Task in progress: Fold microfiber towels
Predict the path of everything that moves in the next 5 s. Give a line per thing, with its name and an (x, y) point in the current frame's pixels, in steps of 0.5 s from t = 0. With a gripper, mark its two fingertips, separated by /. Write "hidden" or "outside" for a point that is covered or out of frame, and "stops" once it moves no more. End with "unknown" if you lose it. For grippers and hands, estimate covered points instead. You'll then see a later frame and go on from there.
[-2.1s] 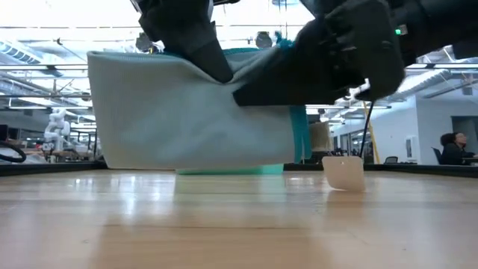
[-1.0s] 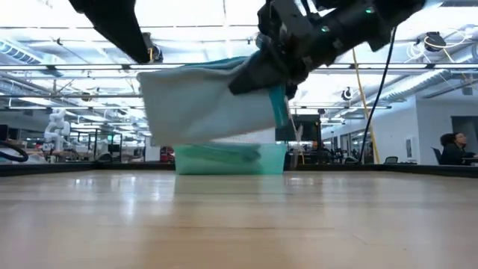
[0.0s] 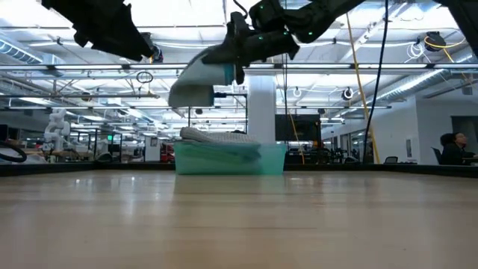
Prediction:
gray towel with teal trim: (200, 79) (192, 74) (195, 70) (204, 78) (210, 81) (208, 86) (191, 93) (180, 105) (181, 106) (183, 113) (187, 117)
robot's left gripper: (143, 60)/(153, 56) (153, 78)/(165, 79) (172, 97)/(182, 100) (178, 100)/(185, 95) (172, 98)/(179, 91) (174, 98)/(180, 88) (159, 76)/(165, 68) (161, 74)/(167, 66) (164, 69)/(169, 61) (167, 63)/(172, 54) (170, 59)/(174, 49)
robot's right gripper: (202, 61)/(203, 61) (190, 52)/(190, 52) (197, 47)/(197, 47) (207, 66)/(207, 67) (217, 62)/(217, 63) (211, 72)/(211, 73) (196, 73)/(196, 74) (190, 86)/(190, 86) (189, 83)/(189, 84) (189, 93)/(189, 94) (192, 92)/(192, 93)

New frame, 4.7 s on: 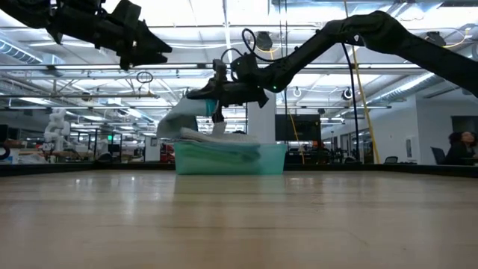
gray towel with teal trim: (184, 117) (190, 117) (206, 110) (215, 118) (223, 130) (223, 132) (223, 133) stops
robot's left gripper: (169, 60)/(173, 51) (171, 60)/(174, 49) (170, 73)/(174, 63) (174, 71)/(178, 61) (174, 71)/(177, 61) (174, 71)/(177, 61) (174, 78)/(179, 71) (207, 99)/(211, 100) (210, 144)/(210, 145) (213, 122)/(213, 122) (232, 133)/(232, 133)
robot's right gripper: (189, 96)/(189, 96) (197, 99)/(197, 100) (212, 96)/(212, 97) (219, 107)/(219, 108) (234, 127)/(235, 130) (245, 110)/(254, 118) (225, 118)/(228, 120) (255, 90)/(255, 91) (293, 78)/(293, 79) (297, 86)/(297, 86) (294, 80)/(295, 81)

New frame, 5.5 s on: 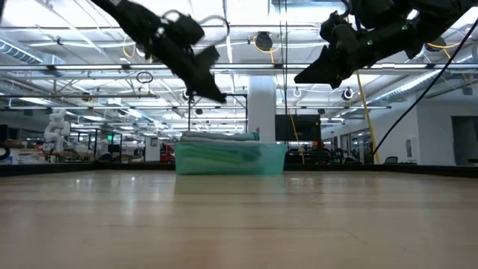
robot's left gripper: (226, 105)/(227, 104) (203, 59)/(203, 58) (177, 69)/(177, 68) (166, 93)/(166, 93) (159, 84)/(159, 83) (151, 93)/(151, 92) (150, 92)/(150, 92) (149, 82)/(148, 81) (146, 78)/(145, 77) (140, 83)/(139, 82) (123, 73)/(122, 72)
robot's right gripper: (294, 78)/(294, 79) (295, 66)/(295, 67) (304, 77)/(304, 77) (332, 79)/(332, 79) (346, 80)/(346, 80) (351, 75)/(351, 75) (354, 79)/(353, 79) (369, 67)/(368, 67) (369, 75)/(369, 75) stops

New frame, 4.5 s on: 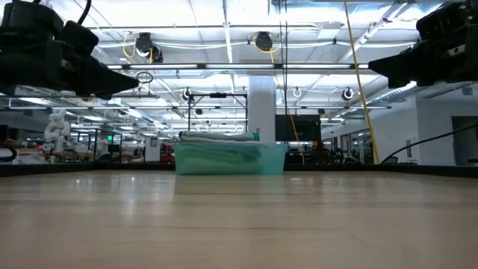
robot's left gripper: (140, 83)/(139, 82) (123, 73)/(122, 72) (123, 74)/(122, 73) (116, 67)/(114, 66) stops

